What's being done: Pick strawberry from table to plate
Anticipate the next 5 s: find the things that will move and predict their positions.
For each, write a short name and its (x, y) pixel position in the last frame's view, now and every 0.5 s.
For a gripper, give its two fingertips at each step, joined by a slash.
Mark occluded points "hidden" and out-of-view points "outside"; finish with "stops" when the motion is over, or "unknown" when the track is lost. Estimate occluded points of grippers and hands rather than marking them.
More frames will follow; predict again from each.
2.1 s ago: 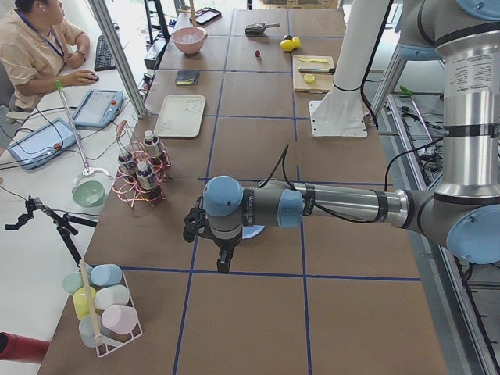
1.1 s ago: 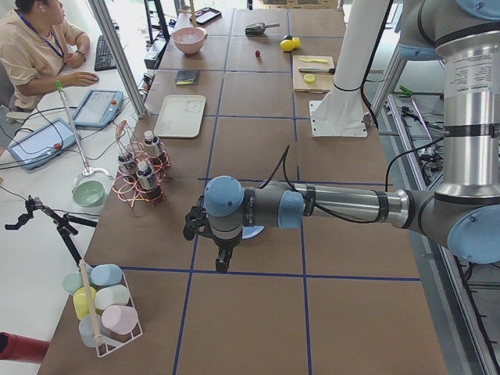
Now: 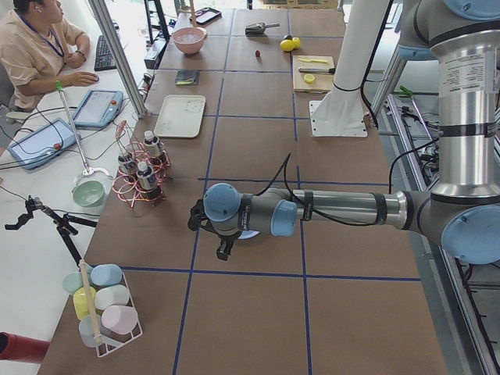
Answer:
blue plate: (242, 216) (242, 216) (242, 216) (242, 216) (242, 216) (242, 216) (242, 212) (239, 179) (247, 130) (250, 111) (250, 112)
robot's left gripper: (228, 252)/(238, 226) (227, 249)/(237, 225) (233, 246)/(239, 224) (236, 246)/(241, 227) (235, 246)/(240, 228) (235, 245)/(240, 228) (237, 236)/(238, 232) (234, 203)/(234, 202) (242, 145)/(242, 145) (256, 123)/(256, 122) (252, 125)/(252, 124)

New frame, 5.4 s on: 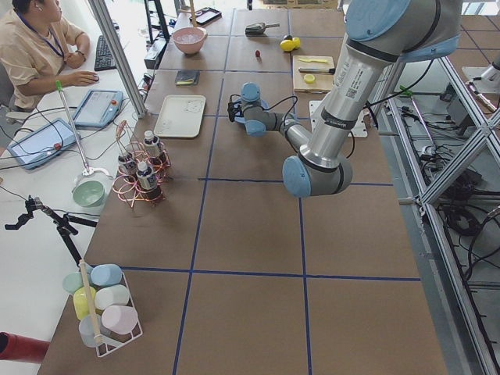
red strawberry: (258, 54) (258, 54) (258, 54) (258, 54) (258, 54) (258, 54) (258, 54) (258, 54) (258, 54) (256, 56) (249, 62)
robot's left gripper: (251, 126)/(251, 125) (248, 129)/(247, 122) (243, 123)/(242, 114) stops
robot's right gripper: (251, 15)/(251, 12) (252, 18)/(251, 15) (252, 32)/(251, 28) (254, 50)/(255, 44) (256, 57)/(256, 50) (256, 61)/(256, 55) (257, 62)/(257, 58) (258, 61)/(258, 58) (258, 60)/(258, 58) (257, 59)/(257, 57) (250, 66)/(251, 65)

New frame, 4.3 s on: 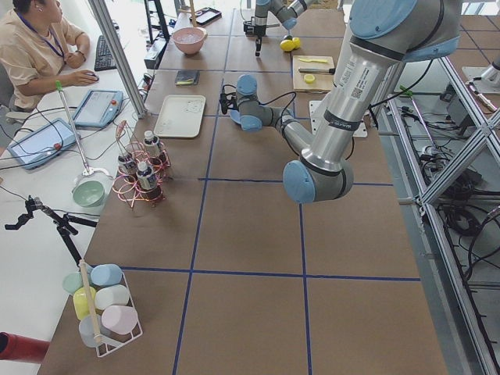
red strawberry: (258, 54) (252, 60) (249, 72) (248, 87) (247, 102) (247, 109) stops
robot's left gripper: (243, 123)/(242, 112) (243, 121)/(242, 110) (235, 134)/(235, 123) (227, 158)/(230, 146) (224, 173)/(229, 160) stops
robot's right gripper: (258, 60)/(258, 58) (253, 62)/(253, 60) (247, 79)/(248, 78) (251, 100)/(253, 98) (248, 112)/(250, 110) (249, 117)/(251, 114) (249, 118)/(251, 114) (248, 118)/(251, 115) (248, 118)/(251, 115) (248, 119)/(251, 114) (243, 113)/(251, 106)

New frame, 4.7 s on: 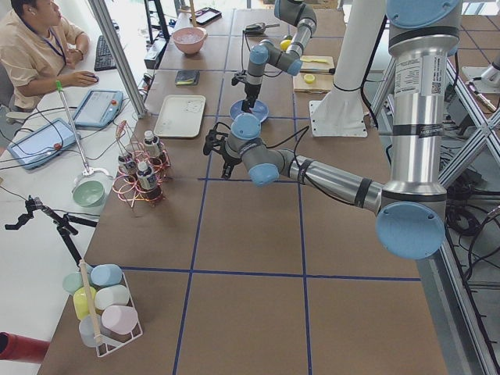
robot's left gripper: (224, 176)/(228, 163) (222, 186)/(228, 173) (205, 232)/(215, 220) (199, 262)/(212, 245) (213, 269)/(226, 242) (227, 277)/(233, 247) (229, 276)/(231, 246) (230, 274)/(231, 245) (219, 267)/(222, 238) (223, 265)/(226, 237) (230, 268)/(235, 240)
robot's right gripper: (246, 119)/(252, 111) (243, 99)/(250, 91) (245, 54)/(248, 47) (250, 20)/(249, 13) (255, 13)/(253, 7) stops

